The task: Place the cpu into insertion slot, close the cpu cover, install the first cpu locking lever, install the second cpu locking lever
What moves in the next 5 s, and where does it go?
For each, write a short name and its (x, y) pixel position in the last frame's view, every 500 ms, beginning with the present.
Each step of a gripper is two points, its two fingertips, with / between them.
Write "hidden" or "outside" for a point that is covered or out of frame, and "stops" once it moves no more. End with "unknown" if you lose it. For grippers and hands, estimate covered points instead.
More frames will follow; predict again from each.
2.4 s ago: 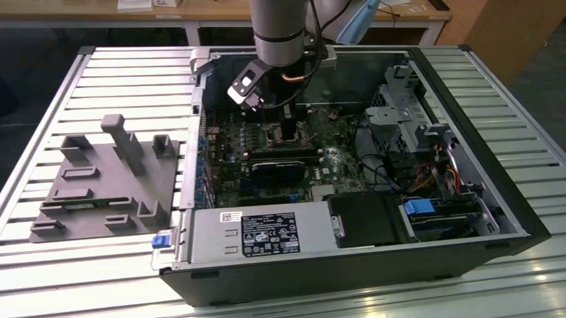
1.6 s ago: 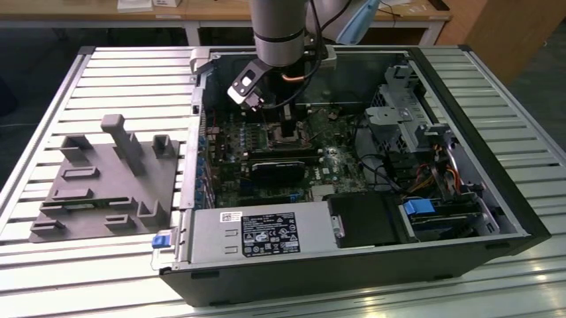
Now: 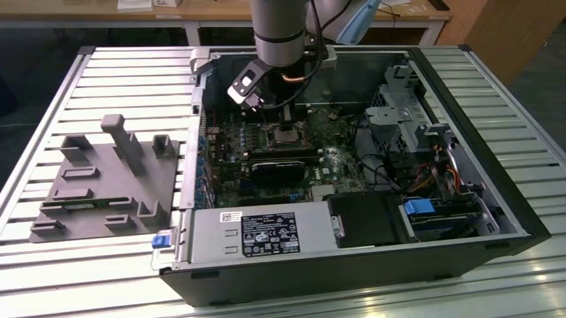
gripper: (288, 133)/(288, 133) (288, 133)/(288, 132) (288, 131)/(288, 131) (288, 130)/(288, 129) (288, 129)/(288, 129) (288, 129)/(288, 129) (289, 130)/(289, 129) (289, 129)/(289, 129) (289, 125)/(289, 125) (290, 121)/(290, 121) (290, 119)/(290, 119)

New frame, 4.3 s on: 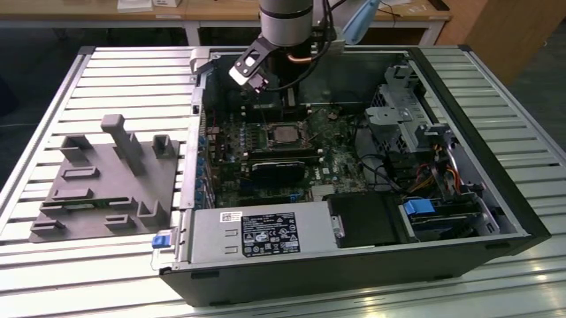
gripper: (290, 122)/(290, 122) (290, 119)/(290, 119) (290, 119)/(290, 119) (289, 119)/(289, 119) (291, 119)/(291, 119) (293, 118)/(293, 117) (293, 113)/(293, 113) stops

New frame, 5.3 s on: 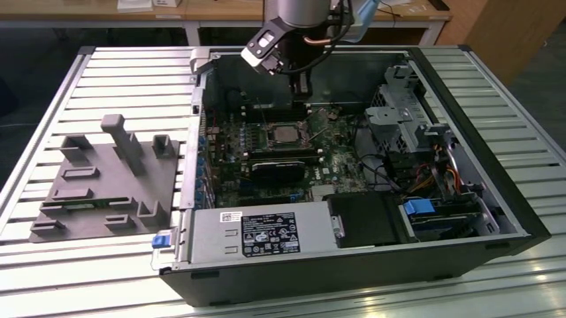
gripper: (297, 112)/(297, 112) (300, 112)/(300, 112) (303, 112)/(303, 112) (307, 112)/(307, 112) (310, 112)/(310, 111) (313, 111)/(313, 111) (316, 111)/(316, 111) (319, 111)/(319, 111) (321, 111)/(321, 111) (325, 111)/(325, 111) (329, 110)/(329, 110)

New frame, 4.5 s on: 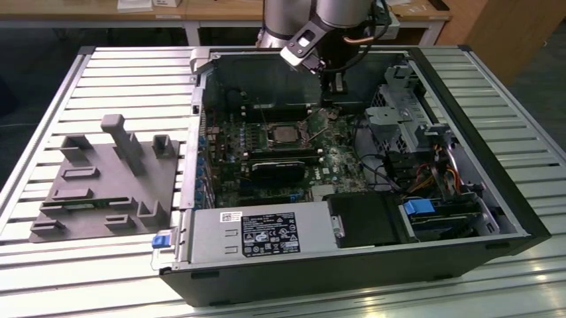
gripper: (325, 111)/(325, 111) (329, 110)/(329, 110) (334, 110)/(334, 110) (337, 110)/(337, 110) (336, 113)/(336, 113) (336, 116)/(336, 116) (336, 118)/(336, 118) (336, 119)/(336, 119) (336, 119)/(336, 119) (332, 120)/(332, 120) (326, 120)/(326, 120)

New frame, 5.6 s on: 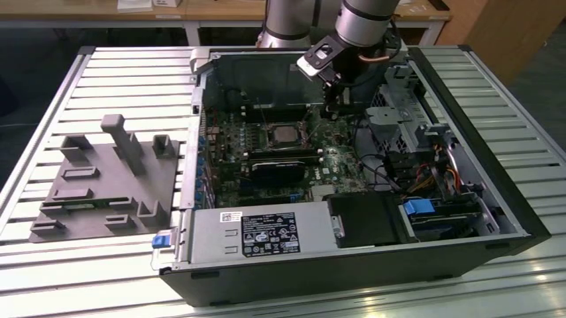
metal CPU socket cover: (310, 124) (307, 122) (303, 122) (301, 121) (287, 129) (286, 133) stops
gripper: (325, 120)/(325, 120) (321, 121)/(321, 121) (317, 121)/(317, 121) (312, 121)/(312, 121) (310, 122)/(310, 121) (310, 122)/(310, 122) (309, 122)/(309, 122) (302, 123)/(302, 123) (296, 124)/(296, 124) (292, 126)/(292, 126) (289, 127)/(289, 127)

